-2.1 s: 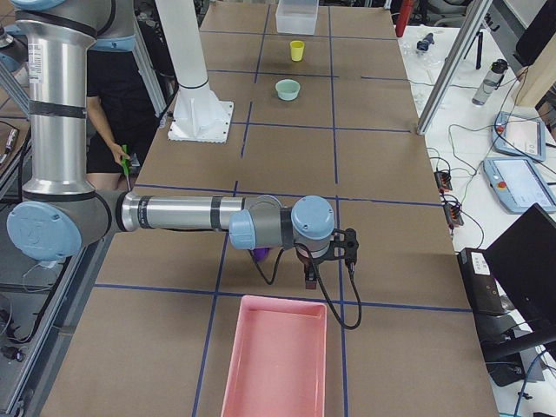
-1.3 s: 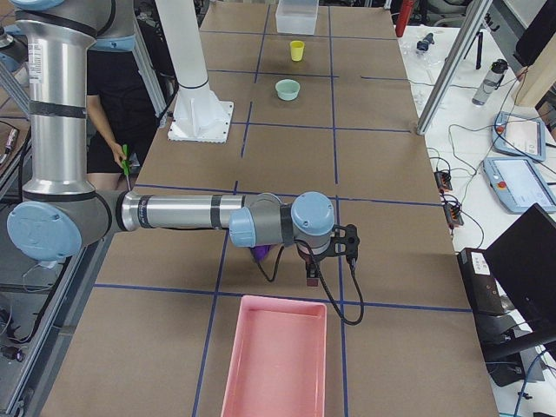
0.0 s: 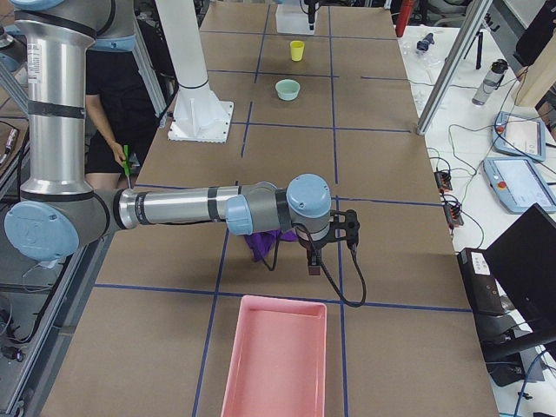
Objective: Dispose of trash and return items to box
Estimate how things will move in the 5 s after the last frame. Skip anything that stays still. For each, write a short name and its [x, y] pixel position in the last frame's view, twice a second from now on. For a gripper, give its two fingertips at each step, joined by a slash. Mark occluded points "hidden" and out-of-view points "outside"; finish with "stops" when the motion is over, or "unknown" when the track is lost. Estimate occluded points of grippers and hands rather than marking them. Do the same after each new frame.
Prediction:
yellow cup: [297, 50] [297, 50] [297, 50] [298, 50] [299, 50] [301, 45] [305, 36] [308, 26] [315, 13] [319, 5] [322, 1]
robot's left gripper: [313, 26]/[311, 33] [301, 37]/[300, 44] [298, 42]/[297, 49] [298, 43]/[298, 50] [299, 48]/[299, 49] [298, 45]/[298, 45] [300, 37]/[300, 37] [306, 26]/[306, 26] [315, 10]/[315, 10] outside outside
robot's right gripper: [315, 238]/[316, 268] [320, 240]/[321, 270] [320, 241]/[320, 271] [321, 241]/[321, 270] [323, 240]/[323, 269] [323, 238]/[322, 268] [317, 235]/[315, 262] [307, 225]/[303, 250] [299, 220]/[296, 242] [290, 220]/[289, 241] [286, 221]/[285, 242]

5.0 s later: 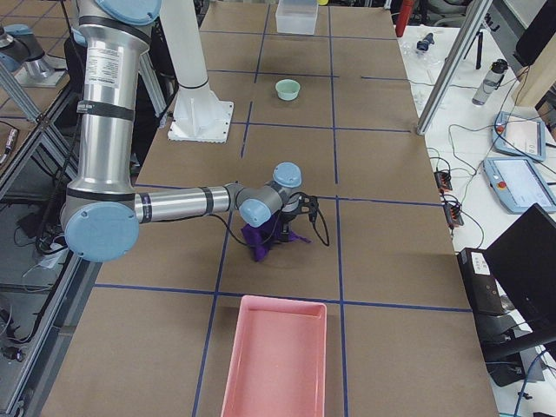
yellow cup: [322, 1] hidden hidden hidden [306, 3] [300, 9] [297, 14] [297, 17] stops
purple cloth: [268, 236] [272, 230] [276, 224] [283, 213] [292, 207] [301, 211] [306, 214] [306, 215] [307, 215] [307, 217] [305, 235]
robot's left gripper: outside outside outside outside outside [299, 6]/[299, 6] [297, 14]/[297, 14] [298, 15]/[297, 17] [301, 11]/[298, 16] [301, 4]/[298, 9] outside
robot's right gripper: [286, 221]/[285, 242] [285, 228]/[284, 236] [290, 220]/[290, 221] [296, 193]/[295, 194] [304, 194]/[304, 195] [313, 191]/[313, 192] [316, 191]/[316, 192] [317, 191]/[317, 192] [317, 191]/[317, 193] [317, 193]/[317, 194] [320, 207]/[320, 208]

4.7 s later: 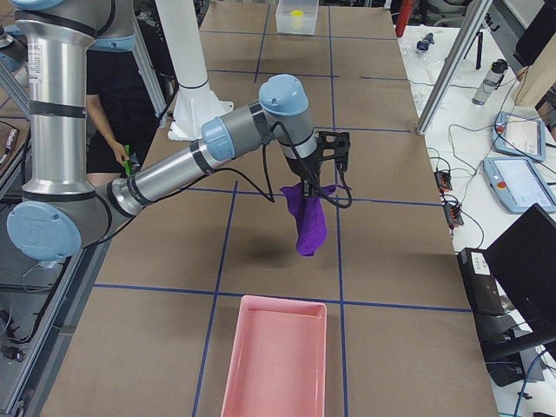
purple cloth: [308, 217] [303, 249] [299, 281] [294, 307] [288, 328] [281, 350] [272, 373] [268, 383] stops
robot's left gripper: outside/[300, 3] outside [326, 5]/[326, 11] [319, 44]/[320, 49] [314, 59]/[315, 63] [308, 66]/[309, 70] [301, 74]/[301, 79] [292, 82]/[292, 88] [288, 85]/[288, 92] [287, 89]/[287, 90] [286, 79]/[286, 79]
robot's right gripper: [318, 194]/[318, 195] [322, 227]/[322, 229] [317, 271]/[317, 273] [306, 309]/[306, 311] [295, 342]/[295, 344] [288, 357]/[289, 360] [287, 355]/[289, 389] [288, 348]/[289, 391] [291, 341]/[291, 383] [302, 316]/[300, 356] [314, 282]/[311, 317]

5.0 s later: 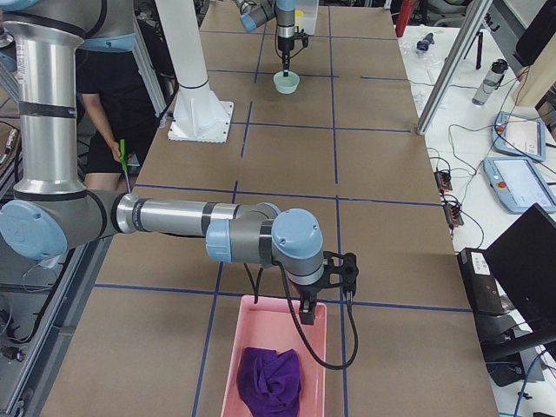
mint green bowl: [286, 83] [298, 66] [312, 48] [319, 29] [324, 9] [322, 0] [313, 0] [303, 1] [301, 5] [301, 9] [301, 11]
robot's left gripper: [286, 79]/[286, 79] [297, 62]/[297, 63] [311, 45]/[311, 45] [321, 27]/[321, 27] [329, 1]/[329, 1] outside outside outside outside outside outside
robot's right gripper: [314, 282]/[311, 317] [316, 263]/[315, 295] [318, 257]/[319, 288] [318, 254]/[319, 285] [319, 252]/[320, 283] [319, 252]/[320, 282] [319, 251]/[321, 281] [322, 249]/[324, 279] [323, 248]/[325, 279] [323, 247]/[325, 278] [325, 244]/[327, 275]

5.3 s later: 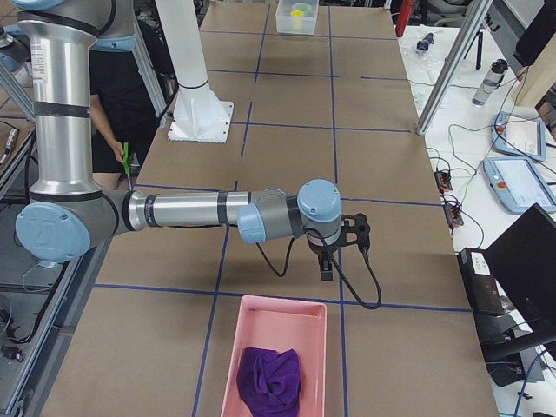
green-handled reacher tool: [127, 167] [128, 167] [129, 167] [127, 168] [126, 169] [123, 171] [119, 173] stops
robot's left gripper: outside outside outside outside outside stops
robot's right gripper: [325, 243]/[327, 274] [325, 244]/[327, 275] [324, 245]/[327, 276] [321, 251]/[322, 282] [319, 249]/[319, 280] [316, 249]/[316, 280] [317, 250]/[314, 281] [317, 251]/[314, 282] [317, 252]/[314, 283] stops

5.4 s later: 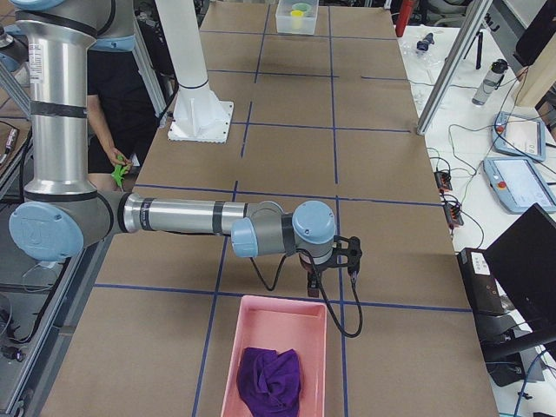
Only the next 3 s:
green-handled reacher tool: [118, 177] [119, 175] [123, 174] [126, 173] stops

